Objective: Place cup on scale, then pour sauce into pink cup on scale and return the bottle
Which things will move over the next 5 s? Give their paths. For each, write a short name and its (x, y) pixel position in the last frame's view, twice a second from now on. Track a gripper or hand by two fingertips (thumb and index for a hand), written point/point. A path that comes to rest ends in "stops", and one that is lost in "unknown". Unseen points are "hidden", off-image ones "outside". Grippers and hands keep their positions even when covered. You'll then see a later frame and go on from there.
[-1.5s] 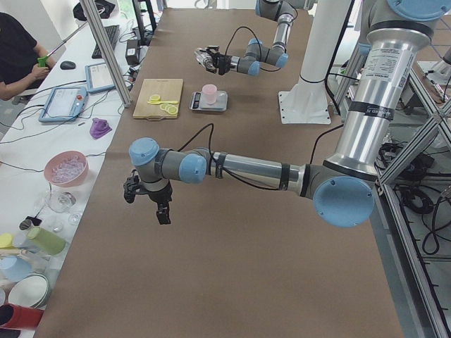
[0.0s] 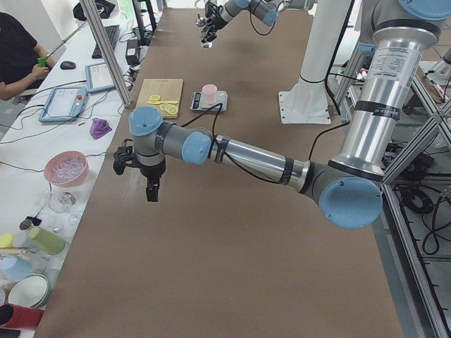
clear glass sauce bottle: (204, 32) (198, 34) (192, 35) (191, 37) (194, 39) (198, 42) (199, 44) (200, 45) stops
robot's left gripper: (155, 201)/(158, 180) (156, 192)/(159, 170) (155, 188)/(159, 166) stops
robot's right gripper: (203, 44)/(203, 36) (195, 43)/(196, 37) (190, 45)/(192, 41) (189, 45)/(191, 41) (193, 48)/(195, 44) (196, 51)/(198, 46) (198, 53)/(199, 48) (199, 55)/(200, 50) stops

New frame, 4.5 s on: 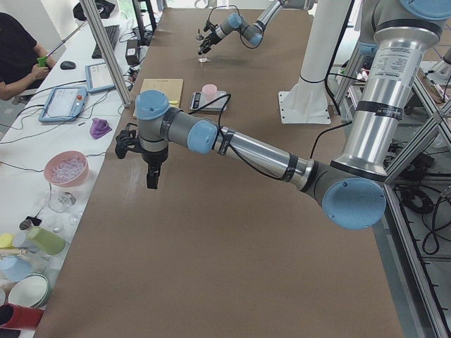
green-handled reacher pole: (67, 39) (67, 39) (67, 39) (67, 39) (67, 39) (67, 34) (44, 29) (12, 27) (11, 33) (9, 40) (8, 45)
human hand on the left: (41, 66)/(49, 69) (41, 66)/(49, 69) (41, 65)/(48, 69) (40, 65)/(48, 68) (40, 65)/(48, 68) (40, 64)/(47, 67) (34, 60)/(41, 62) (25, 54)/(31, 53) (19, 51)/(23, 49) (13, 49)/(16, 45) (8, 46)/(10, 42)
robot's left gripper: (154, 188)/(158, 166) (154, 188)/(158, 167) (154, 188)/(158, 167) (154, 189)/(159, 167) (154, 188)/(159, 167) (153, 187)/(158, 166) (145, 194)/(149, 171) (159, 229)/(159, 203) (180, 251)/(179, 225) (184, 252)/(183, 226) (184, 252)/(183, 226)
robot's right gripper: (200, 56)/(201, 50) (201, 56)/(202, 48) (210, 53)/(211, 46) (225, 47)/(224, 41) (221, 28)/(221, 24) (209, 9)/(208, 4) (210, 6)/outside (219, 7)/(220, 2) (224, 8)/(225, 3) stops

